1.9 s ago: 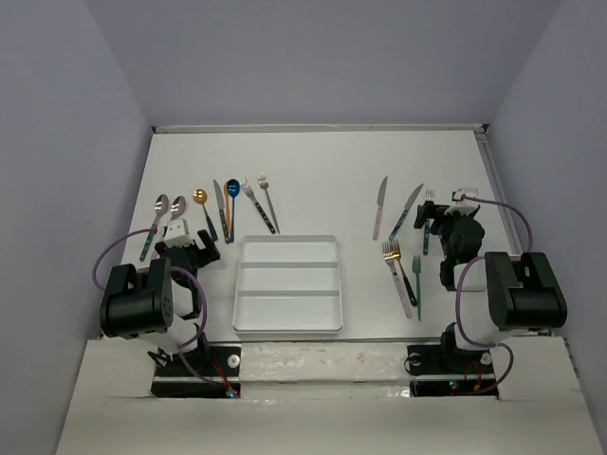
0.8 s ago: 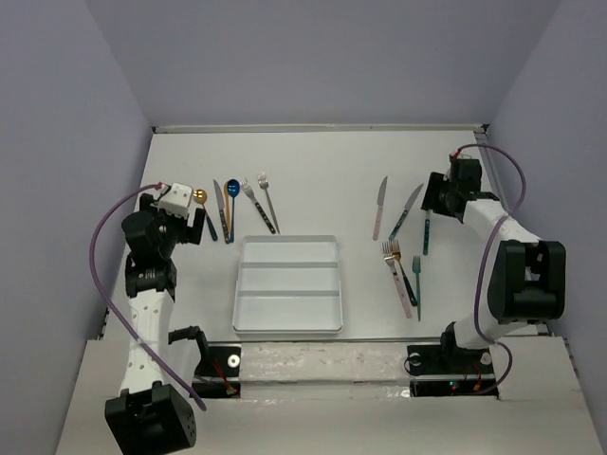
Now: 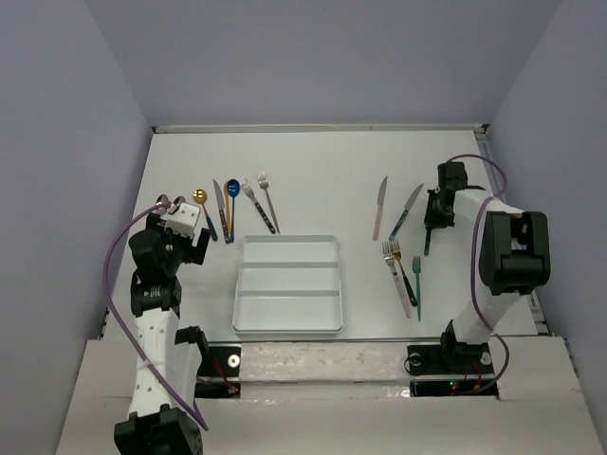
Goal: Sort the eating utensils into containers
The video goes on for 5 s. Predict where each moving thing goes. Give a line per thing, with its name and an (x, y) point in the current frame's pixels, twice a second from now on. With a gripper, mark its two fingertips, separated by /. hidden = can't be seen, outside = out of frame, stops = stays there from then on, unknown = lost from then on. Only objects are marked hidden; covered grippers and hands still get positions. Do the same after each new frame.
silver fork with green patterned handle: (429, 223) (412, 189) (295, 211) (289, 249) stops
teal plastic fork: (417, 287) (417, 287) (417, 287) (417, 287) (417, 287) (417, 287) (417, 287) (417, 287) (417, 287) (416, 269) (409, 232)
robot's right gripper: (431, 226)/(431, 226) (418, 162)/(418, 162) (289, 217)/(289, 217) (289, 246)/(289, 246) (290, 255)/(291, 246) (297, 231)/(305, 219) (405, 250)/(426, 254) (411, 269)/(424, 273) (412, 280)/(422, 283) (414, 276)/(415, 276) (379, 207)/(380, 207)

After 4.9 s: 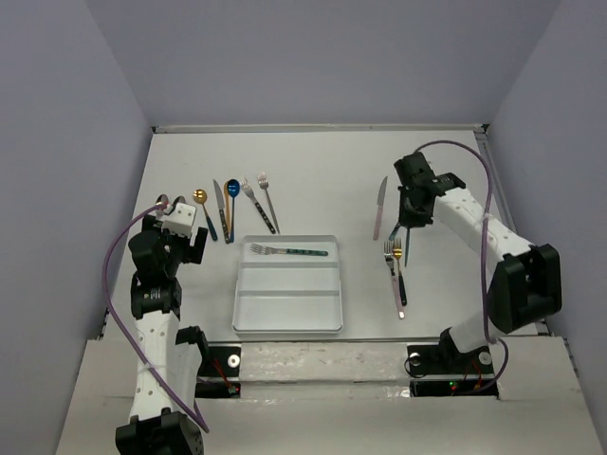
teal plastic fork: (409, 232) hidden hidden (292, 261) (292, 261) (292, 261) (292, 261) (292, 261) (292, 261) hidden hidden
silver fork with pink handle: (395, 279) (395, 279) (395, 279) (395, 279) (395, 279) (395, 279) (391, 278) (384, 276) (369, 263) hidden hidden
robot's right gripper: (407, 227)/(408, 227) (283, 232)/(283, 232) (284, 254)/(286, 241) (321, 222)/(338, 211) (383, 257)/(400, 258) (382, 273)/(394, 274) (385, 273)/(398, 275) (384, 272)/(386, 272) (328, 216)/(329, 216) (273, 249)/(273, 248) (276, 251)/(277, 238)

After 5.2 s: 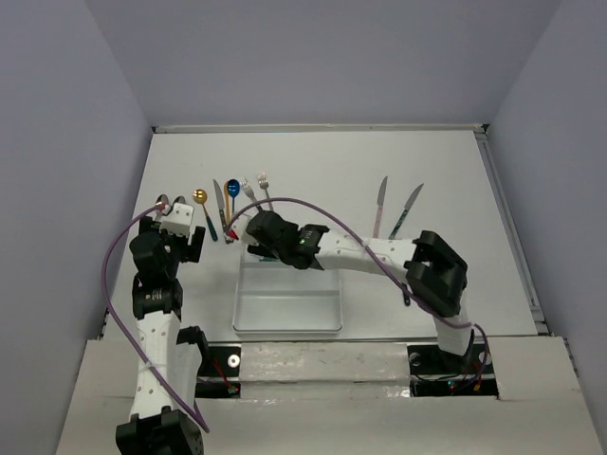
gold fork with dark green handle: (402, 272) (402, 272) (402, 272) (393, 272) (371, 266) (308, 229) hidden hidden (286, 244) stops
knife with green patterned handle: (406, 211) (406, 211) (406, 211) (406, 211) (406, 211) (406, 211) (406, 211) (406, 211) (406, 211) (406, 211) (384, 217)
robot's left gripper: (157, 228)/(192, 235) (158, 228)/(192, 235) (157, 227)/(192, 234) (157, 226)/(192, 234) (156, 227)/(191, 234) (153, 228)/(189, 234) (150, 230)/(185, 235) (149, 231)/(184, 235) (143, 210)/(179, 215) (145, 221)/(180, 224) (135, 239)/(169, 238)
robot's right gripper: (277, 241)/(283, 226) (398, 246)/(421, 250) (391, 274)/(407, 279) (389, 279)/(389, 279) (379, 280)/(379, 280) (316, 233)/(316, 233) (293, 247)/(293, 247) (289, 240)/(290, 231) (327, 174)/(361, 163) (401, 197)/(424, 206) (399, 212)/(410, 216)

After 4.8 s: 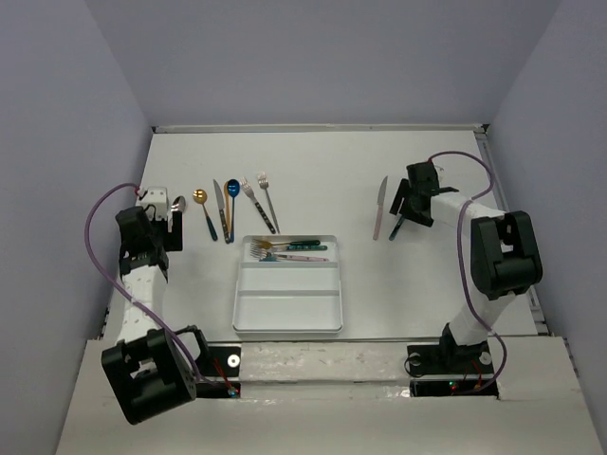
knife with green patterned handle: (406, 211) (353, 226) (300, 241) (276, 266) (287, 275) (292, 279) stops
robot's right gripper: (397, 212)/(418, 220) (406, 213)/(406, 213) (357, 185)/(357, 185) (287, 273)/(287, 273) (292, 279)/(292, 279) (296, 283)/(295, 272) (286, 246)/(293, 227) (386, 173)/(415, 179) (383, 208)/(404, 212) (377, 215)/(398, 218) (386, 213)/(386, 213)

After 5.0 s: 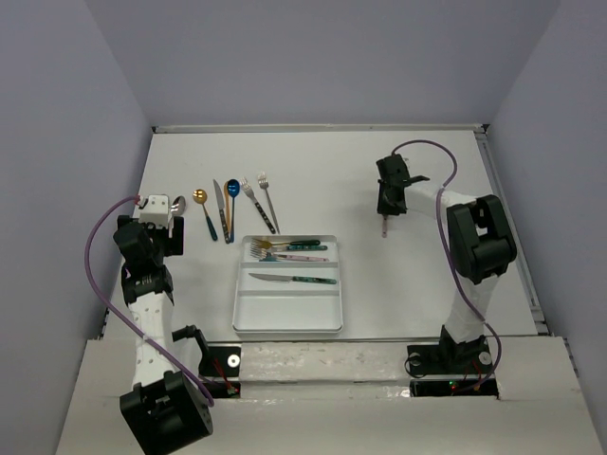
knife with pink handle: (385, 205) (345, 236) (304, 267) (281, 285) (286, 287) stops
robot's left gripper: (136, 231)/(171, 232) (135, 231)/(171, 232) (135, 231)/(171, 232) (135, 231)/(171, 232) (135, 231)/(171, 232) (138, 228)/(167, 232) (143, 230)/(168, 235) (142, 227)/(164, 231) (146, 231)/(166, 235) (140, 226)/(159, 228) (142, 230)/(159, 233)
robot's right gripper: (386, 213)/(386, 213) (296, 228)/(296, 228) (284, 276)/(284, 276) (296, 281)/(296, 281) (299, 284)/(299, 270) (295, 274)/(297, 257) (286, 266)/(291, 248) (287, 270)/(293, 252) stops

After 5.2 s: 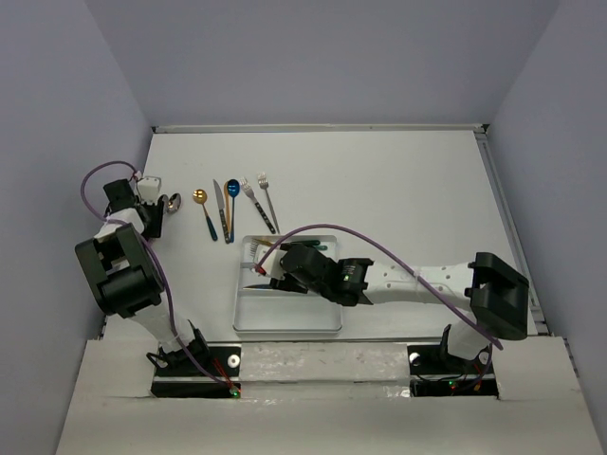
silver spoon with green patterned handle: (155, 227) (154, 226) (153, 225) (152, 223) (146, 195) (157, 161) (172, 168) (173, 169) (178, 179) (247, 225) (285, 291)
robot's left gripper: (141, 229)/(158, 231) (138, 224)/(155, 226) (145, 227)/(154, 228) (152, 226)/(156, 227) (145, 197)/(149, 197) (157, 166)/(162, 166) (174, 172)/(179, 173) (173, 172)/(177, 172) (168, 176)/(187, 178) (147, 183)/(183, 184) (142, 190)/(180, 191)
robot's right gripper: (289, 273)/(294, 256) (289, 274)/(294, 257) (289, 274)/(294, 257) (291, 276)/(296, 258) (280, 263)/(290, 245) (211, 198)/(237, 171) (188, 206)/(205, 185) (175, 209)/(187, 193) (184, 201)/(184, 201) (267, 247)/(267, 247) (306, 303)/(306, 303)

